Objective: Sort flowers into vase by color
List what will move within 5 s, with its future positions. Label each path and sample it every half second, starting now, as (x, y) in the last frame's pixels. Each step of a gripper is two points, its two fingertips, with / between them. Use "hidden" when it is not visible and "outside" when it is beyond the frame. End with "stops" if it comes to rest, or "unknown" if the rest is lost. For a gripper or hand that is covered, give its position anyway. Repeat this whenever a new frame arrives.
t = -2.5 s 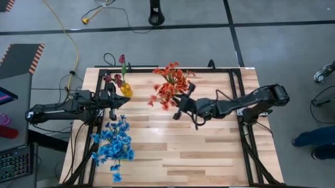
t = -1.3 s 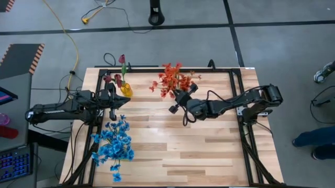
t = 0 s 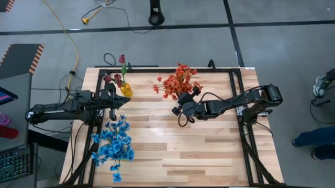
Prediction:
orange flower bunch: (174, 88) (173, 89) (174, 93) stops
robot's right gripper: (177, 93)/(178, 92) (177, 93)/(178, 92) (175, 95)/(179, 91) (178, 98)/(183, 93) (185, 104)/(189, 98) (204, 101)/(206, 98) (199, 110)/(200, 109) (201, 107)/(201, 107) (204, 106)/(204, 106) (207, 105)/(207, 105) (210, 103)/(211, 103)

